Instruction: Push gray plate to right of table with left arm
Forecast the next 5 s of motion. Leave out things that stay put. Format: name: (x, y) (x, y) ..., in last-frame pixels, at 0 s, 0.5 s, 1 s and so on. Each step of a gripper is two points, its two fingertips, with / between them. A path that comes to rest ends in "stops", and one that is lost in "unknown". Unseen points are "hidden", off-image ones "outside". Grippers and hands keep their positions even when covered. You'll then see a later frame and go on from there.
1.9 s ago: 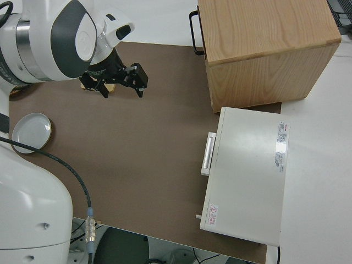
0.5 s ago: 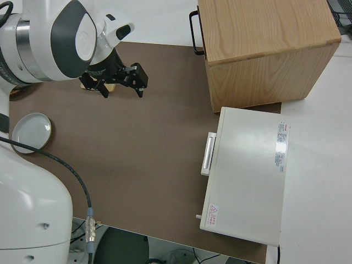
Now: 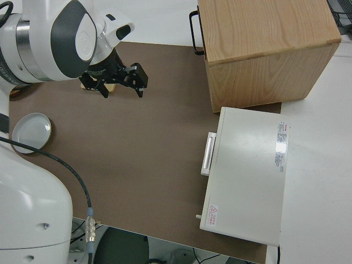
gray plate: (31, 133) (31, 133) (31, 133) (31, 133) (31, 133) (32, 133) (33, 133) (34, 132) (41, 133) (53, 134) (65, 136)
left gripper: outside outside outside outside outside (23, 132)/(7, 138) (22, 133)/(12, 137) (21, 134)/(16, 136) (27, 136)/(24, 137) (37, 139)/(35, 140) (49, 143)/(46, 144)

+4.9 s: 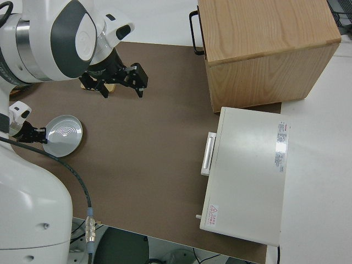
gray plate: (63, 136) (77, 139) (91, 142) (106, 146) (119, 148) (125, 149) (131, 150) (135, 151) stops
left gripper: (47, 142)/(45, 143) (61, 146)/(58, 147) (74, 151)/(72, 152) (89, 155)/(87, 156) (103, 159)/(101, 160) (110, 160)/(105, 162) (116, 161)/(110, 164) (120, 158)/(107, 165) (120, 152)/(98, 163) outside outside

